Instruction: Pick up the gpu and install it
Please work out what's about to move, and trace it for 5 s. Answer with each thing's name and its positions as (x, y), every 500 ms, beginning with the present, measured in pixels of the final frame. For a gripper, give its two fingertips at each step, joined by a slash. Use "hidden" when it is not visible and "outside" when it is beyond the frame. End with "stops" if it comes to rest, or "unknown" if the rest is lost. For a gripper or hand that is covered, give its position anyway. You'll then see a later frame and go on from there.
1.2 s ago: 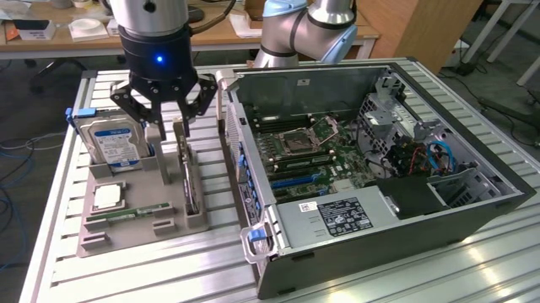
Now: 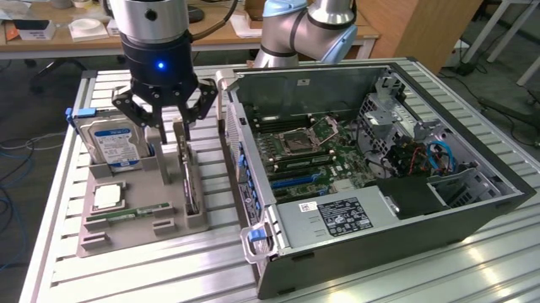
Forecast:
gripper: (187, 139)/(166, 142) (187, 141)/(167, 144) (187, 143)/(167, 146) (188, 144)/(167, 148) (188, 146)/(168, 149) (188, 148)/(168, 151) (188, 149)/(168, 152) (189, 150)/(168, 153) (189, 151)/(169, 155) stops

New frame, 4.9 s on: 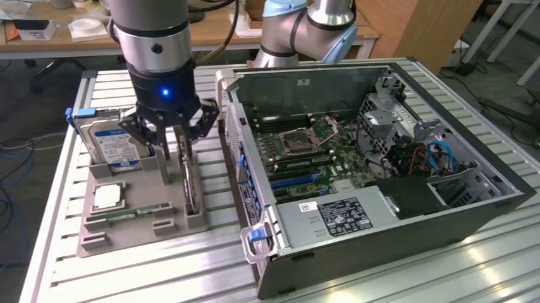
gripper: (189, 154)/(169, 158) (189, 156)/(169, 159) (190, 158)/(170, 162) (190, 161)/(170, 165) (190, 163)/(171, 167) (191, 166)/(171, 169) (191, 168)/(172, 171) (191, 169)/(172, 173) (192, 173)/(173, 176) (192, 175)/(174, 179) (193, 177)/(174, 181)

